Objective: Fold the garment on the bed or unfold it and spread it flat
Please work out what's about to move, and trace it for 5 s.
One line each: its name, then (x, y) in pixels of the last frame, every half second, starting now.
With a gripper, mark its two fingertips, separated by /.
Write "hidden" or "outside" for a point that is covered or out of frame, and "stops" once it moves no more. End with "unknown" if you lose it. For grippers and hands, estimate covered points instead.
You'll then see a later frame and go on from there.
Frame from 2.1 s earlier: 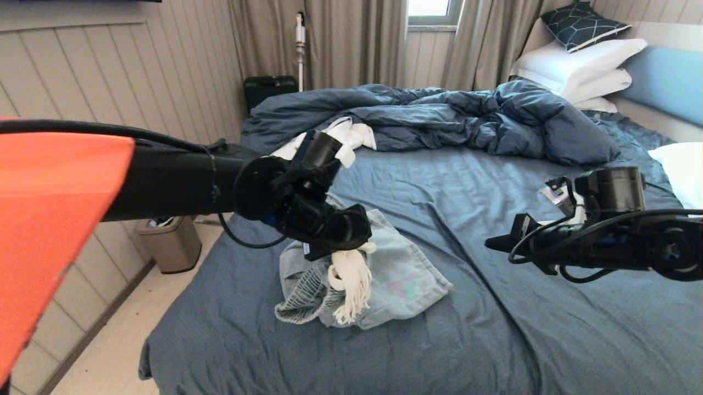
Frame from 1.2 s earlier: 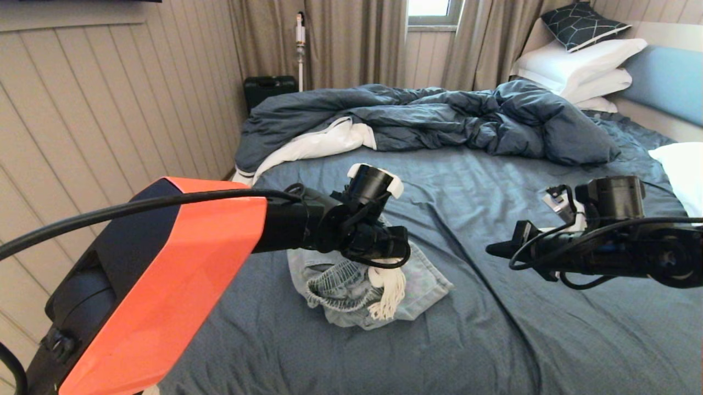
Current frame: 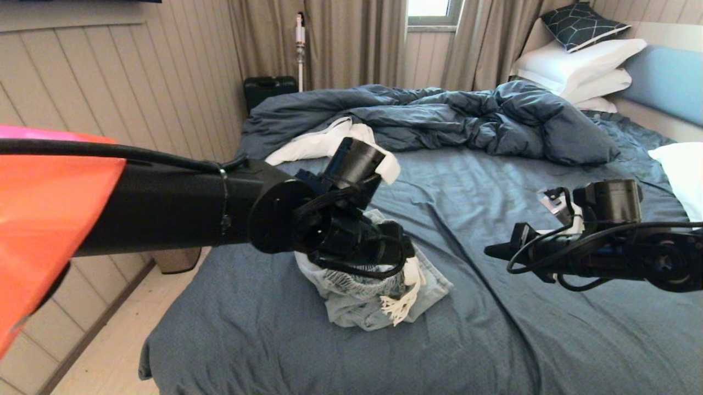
robot's left gripper: (357, 252)/(408, 251) (328, 300)/(330, 300) (343, 305)/(344, 305) (332, 260)/(333, 260) (346, 228)/(347, 228) (347, 222)/(348, 221) (319, 212)/(320, 212) (271, 247)/(272, 247) (232, 279)/(233, 279) stops
robot's right gripper: (485, 250)/(486, 251) (485, 251)/(486, 252) (486, 251)/(487, 252) (485, 254)/(486, 255) (488, 253)/(489, 254) (485, 248)/(486, 249) (449, 241)/(450, 242) (382, 271)/(383, 271) (367, 273)/(368, 273) (367, 259)/(369, 259) (371, 231)/(372, 231)

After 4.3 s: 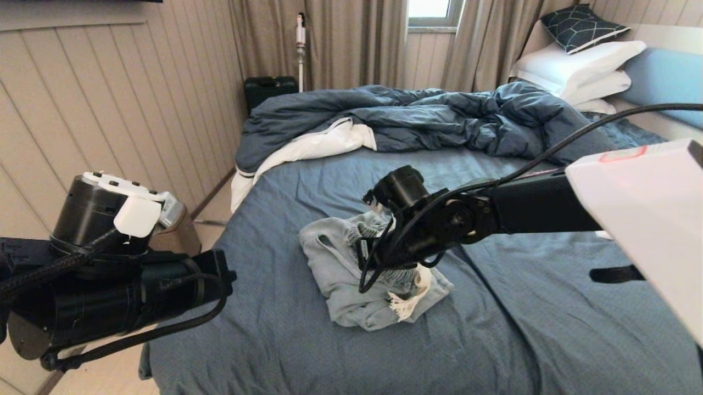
robot's left gripper: (230, 278)/(231, 277) (233, 273)/(235, 273) (230, 276)/(231, 275) (229, 279)/(230, 279) (221, 284)/(222, 284) (173, 271)/(175, 271) outside outside outside outside outside
robot's right gripper: (364, 265)/(365, 265) (371, 243)/(373, 243) (383, 226)/(384, 226) (395, 232)/(397, 233) (401, 231)/(402, 231) (403, 187)/(405, 188) (508, 208)/(510, 209) outside outside outside outside

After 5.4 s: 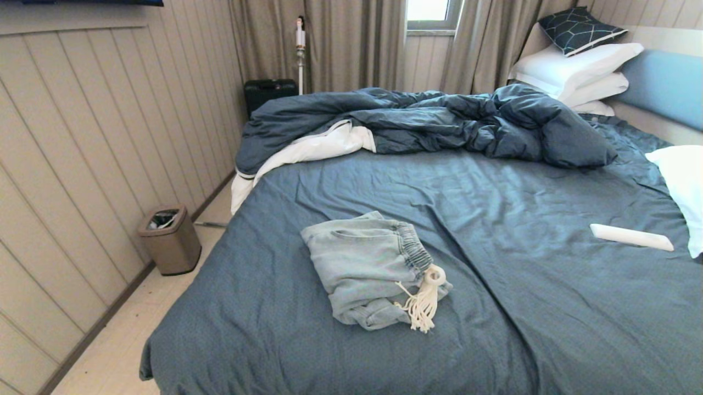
robot's left gripper: outside outside outside outside outside outside outside outside outside outside (151, 203)/(152, 203)
robot's right gripper: outside outside outside outside outside outside outside outside (658, 248)/(660, 248) (546, 225)/(547, 226) (522, 216)/(523, 217)

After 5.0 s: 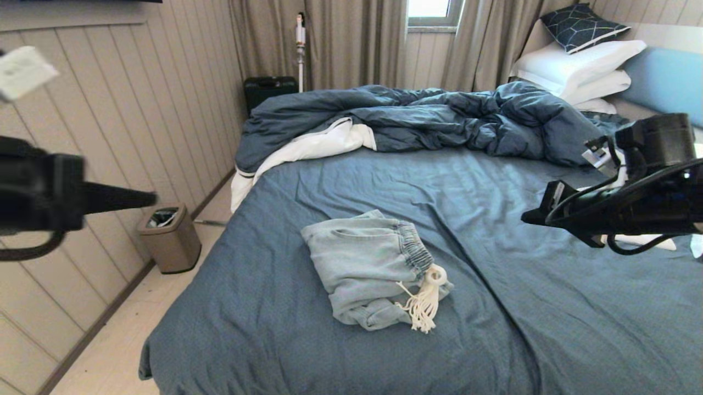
light blue denim shorts: (375, 270) (375, 270) (375, 270) (375, 270) (375, 270) (374, 271) (373, 267) (364, 265) (346, 269) (328, 281) (320, 286)
robot's left gripper: (151, 203)/(152, 203) (342, 231)/(350, 230) (373, 245)/(410, 246) (356, 246)/(399, 248) (352, 255)/(395, 259) (366, 257)/(377, 258) (355, 229)/(356, 229) (302, 229)/(303, 228) (240, 250)/(241, 250) (227, 266)/(228, 266) (212, 263)/(238, 254)
robot's right gripper: (522, 216)/(523, 217) (515, 224)/(517, 225) (519, 230)/(521, 231) (517, 228)/(518, 229) (517, 231)/(518, 232) (516, 230)/(517, 230) (515, 231)/(516, 232) (512, 234)/(513, 235) stops

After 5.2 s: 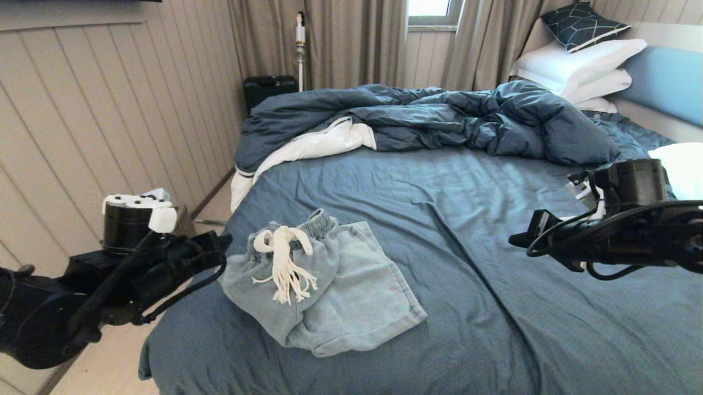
light blue denim shorts: (320, 286) (320, 286) (320, 286) (320, 286) (318, 285) (307, 282) stops
robot's left gripper: (192, 251)/(227, 238) (184, 204)/(217, 192) (308, 217)/(309, 217) (349, 256)/(350, 256) (305, 253)/(306, 253) (252, 248)/(253, 248) (228, 272)/(230, 272) (212, 275)/(214, 274) (195, 272)/(196, 271) (193, 274)/(194, 273) (201, 269)/(203, 269)
robot's right gripper: (509, 239)/(511, 240) (508, 240)/(509, 241) (508, 240)/(509, 241) (509, 240)/(510, 240) (509, 241)/(511, 241) (509, 241)/(510, 242) (508, 242)/(509, 243) (481, 246)/(482, 247) (435, 273)/(453, 277) (399, 267)/(433, 272) (375, 267)/(413, 270)

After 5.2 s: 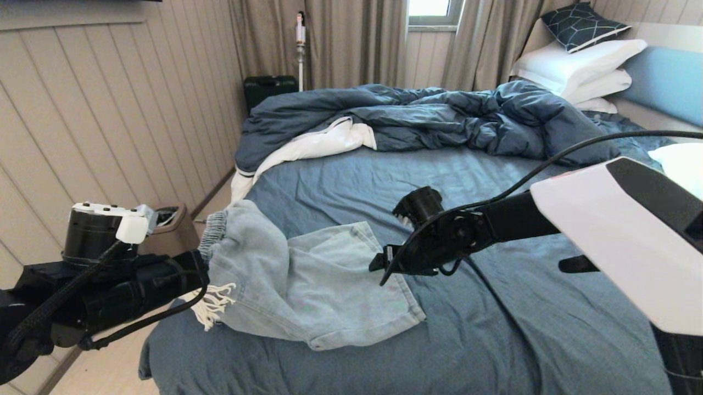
light blue denim shorts: (304, 282) (304, 282) (304, 282) (308, 276) (339, 270) (386, 262) (403, 260) stops
robot's left gripper: (202, 270)/(203, 269) (202, 272)/(203, 271) (202, 273)/(204, 272) (203, 274)/(204, 274) (204, 275)/(205, 274) (205, 277)/(207, 276) (208, 279)/(209, 278) (214, 255)/(215, 254) (268, 221)/(268, 221) (312, 217)/(312, 216) (320, 226)/(322, 225)
robot's right gripper: (371, 268)/(410, 270) (359, 265)/(399, 267) (356, 274)/(388, 275) (381, 263)/(384, 264) (416, 249)/(419, 250) (471, 243)/(474, 244) (489, 245)/(507, 251) (481, 214)/(516, 225) (462, 219)/(485, 227) (468, 229)/(469, 229) (471, 232)/(472, 233)

